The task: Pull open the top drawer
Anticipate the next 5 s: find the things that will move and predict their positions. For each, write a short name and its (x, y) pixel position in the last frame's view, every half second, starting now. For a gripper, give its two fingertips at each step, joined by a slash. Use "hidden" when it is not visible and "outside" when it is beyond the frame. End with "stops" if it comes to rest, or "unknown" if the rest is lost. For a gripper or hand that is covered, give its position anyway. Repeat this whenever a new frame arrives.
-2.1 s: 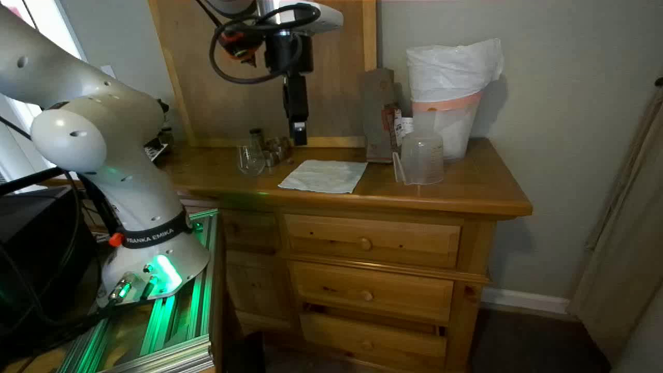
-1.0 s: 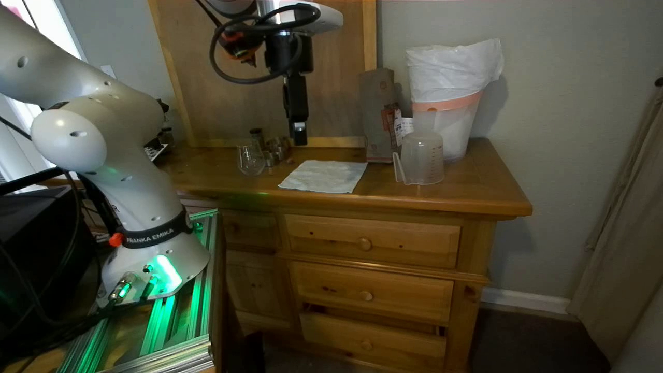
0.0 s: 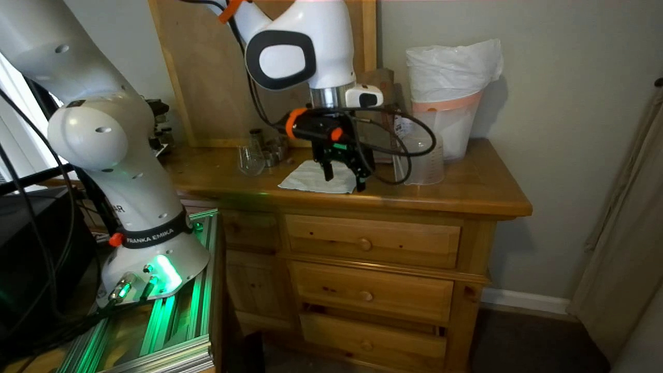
gripper: (361, 189)/(332, 179) (348, 210)/(318, 195) (348, 212)/(318, 198) (347, 227)/(315, 213) (354, 238)/(323, 226) (356, 250)/(327, 237) (357, 251)/(328, 239) (361, 244)/(332, 235) (372, 245)/(343, 239) (373, 248)/(345, 241) (374, 246)/(349, 240)

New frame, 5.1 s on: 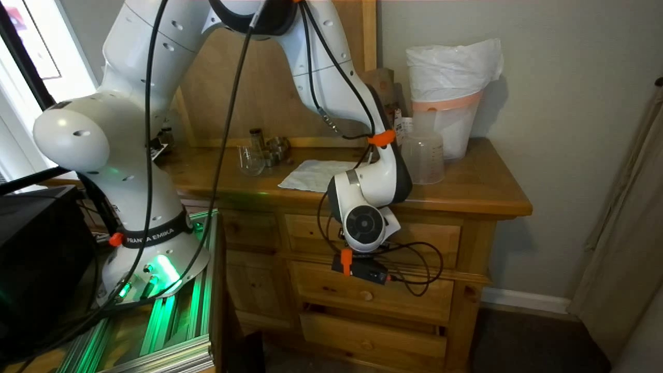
wooden drawer with round knob: (371, 239) (371, 240) (371, 241) (370, 248) (369, 254) stops
gripper: (373, 246)/(351, 241) (370, 247)/(355, 243) (369, 250)/(355, 246) (366, 262)/(351, 258) (363, 274)/(347, 269) (362, 278)/(346, 273) (362, 282)/(345, 276) (377, 292)/(346, 280) (377, 271)/(345, 261) (366, 240)/(334, 232) (355, 213)/(326, 204)

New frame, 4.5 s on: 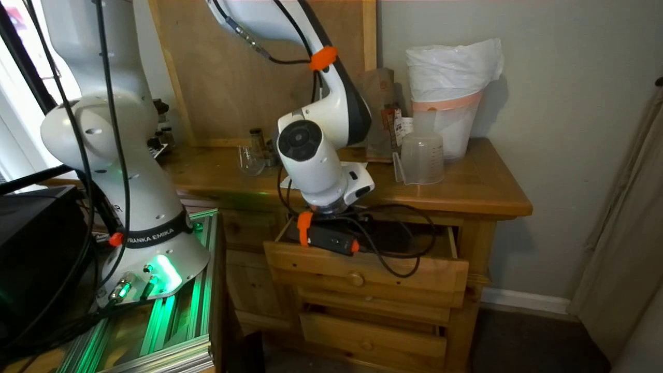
white cloth: (324, 176) (324, 176) (324, 176) (324, 176) (325, 177) (327, 179) (329, 181) (331, 186) (334, 194) (337, 202) (344, 212)
gripper: (365, 237)/(333, 230) (355, 211)/(325, 202) (353, 201)/(327, 188) (349, 199)/(327, 182) (352, 198)/(330, 181) (355, 205)/(334, 187) (356, 204)/(343, 193) (353, 203)/(351, 202) (356, 207)/(355, 206) (361, 214)/(360, 213) (362, 221)/(361, 219)

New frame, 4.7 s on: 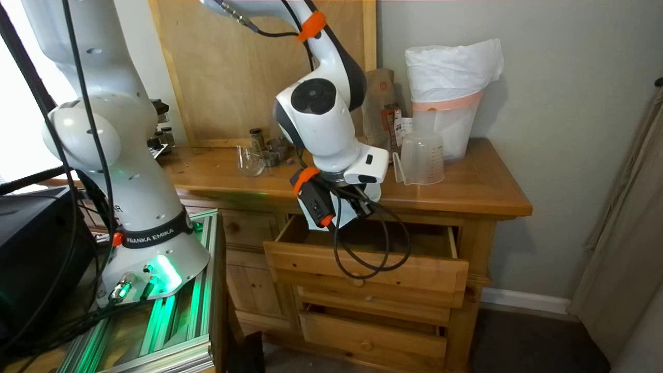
white cloth: (338, 204) (347, 216) (356, 228) (361, 230) (362, 228) (362, 227) (362, 227) (359, 233) (357, 245) (358, 253) (361, 259)
gripper: (362, 216)/(360, 215) (362, 223)/(361, 221) (361, 227)/(360, 225) (359, 216)/(358, 214) (369, 199)/(368, 197) (369, 191)/(369, 190) (365, 199)/(364, 198) (358, 213)/(357, 211) (358, 238)/(357, 236) (367, 259)/(366, 256) (370, 278)/(368, 273)

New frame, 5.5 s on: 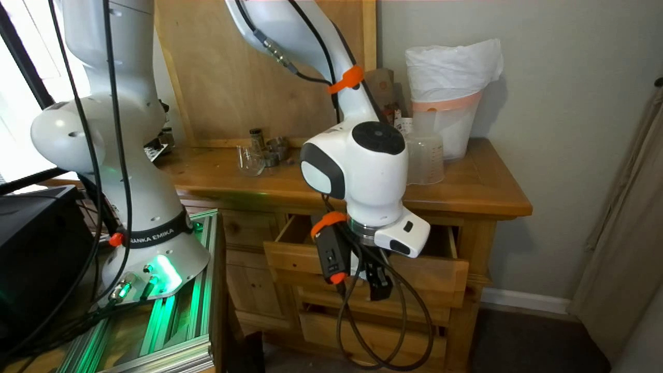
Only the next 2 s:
gripper: (375, 297)/(366, 273) (381, 315)/(362, 281) (360, 284)/(346, 250) (360, 270)/(341, 237) (350, 233)/(325, 206)

